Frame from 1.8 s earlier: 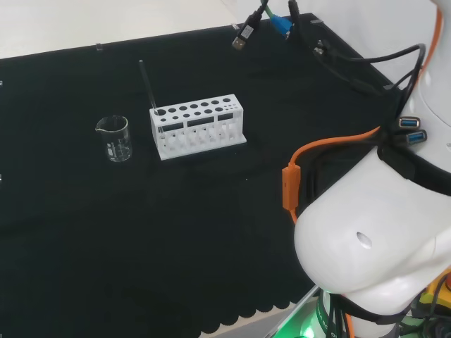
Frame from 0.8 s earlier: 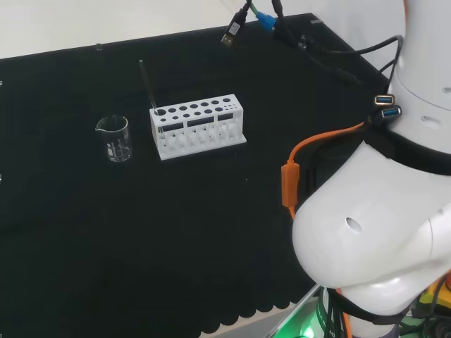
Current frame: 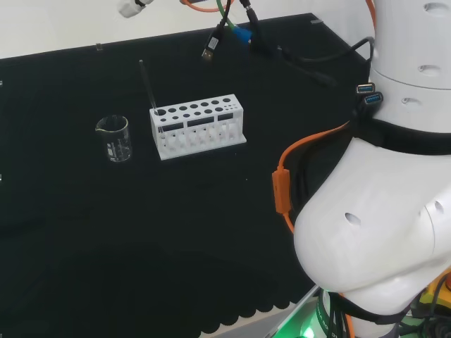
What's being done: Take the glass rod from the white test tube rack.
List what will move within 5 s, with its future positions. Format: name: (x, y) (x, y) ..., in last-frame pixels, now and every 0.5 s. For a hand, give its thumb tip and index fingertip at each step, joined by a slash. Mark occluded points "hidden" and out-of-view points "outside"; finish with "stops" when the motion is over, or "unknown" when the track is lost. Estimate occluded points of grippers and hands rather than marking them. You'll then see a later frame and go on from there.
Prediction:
five-fingered robot hand: (124, 12)/(131, 0) (128, 26)/(133, 1) (126, 35)/(130, 10) (125, 39)/(129, 15) (124, 50)/(129, 26) (122, 61)/(127, 37) (124, 68)/(129, 46) (130, 75)/(135, 54) (137, 79)/(138, 60) (141, 82)/(140, 64) (146, 79)/(142, 66)

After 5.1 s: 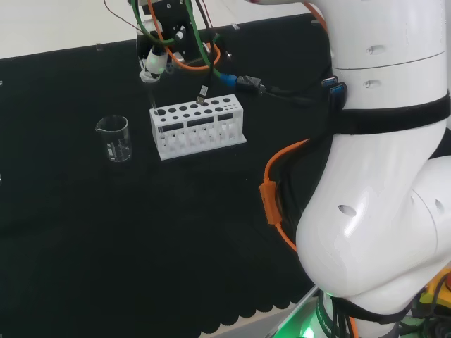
glass rod: (153, 103) (153, 103) (152, 101) (151, 96) (152, 92) (153, 86) (155, 79) (156, 76) (156, 76) (155, 76) (153, 70)
five-fingered robot hand: (147, 78)/(143, 66) (145, 78)/(142, 68) (145, 77)/(141, 68) (148, 75)/(141, 66) (151, 73)/(144, 64) (155, 69)/(148, 60) (158, 62)/(151, 53) (159, 59)/(152, 50) (159, 60)/(152, 51) (159, 59)/(152, 50) (155, 51)/(149, 44)

